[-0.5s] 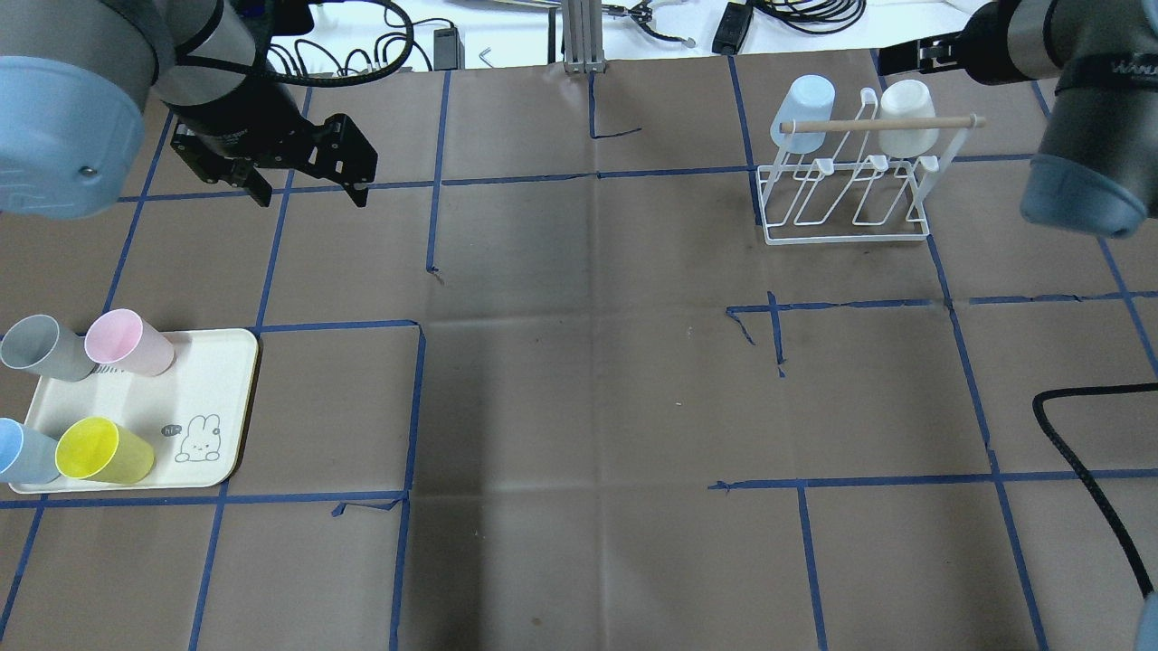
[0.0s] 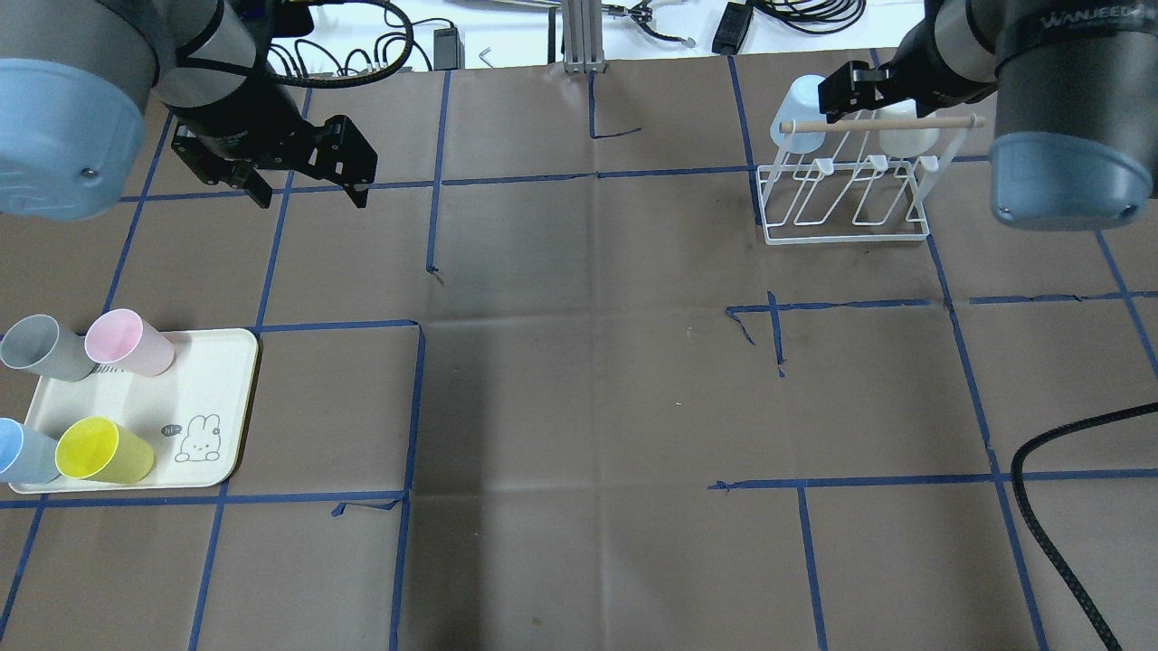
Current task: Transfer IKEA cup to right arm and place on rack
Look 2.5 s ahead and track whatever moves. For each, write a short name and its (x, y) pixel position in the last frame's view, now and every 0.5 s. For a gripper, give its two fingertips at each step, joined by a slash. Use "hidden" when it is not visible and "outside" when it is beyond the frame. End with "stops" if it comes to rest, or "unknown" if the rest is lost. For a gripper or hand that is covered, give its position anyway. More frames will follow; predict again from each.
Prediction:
robot's right gripper: (832, 115)/(913, 110) (803, 180)/(895, 185) (782, 234)/(883, 235) (780, 250)/(882, 251) stops

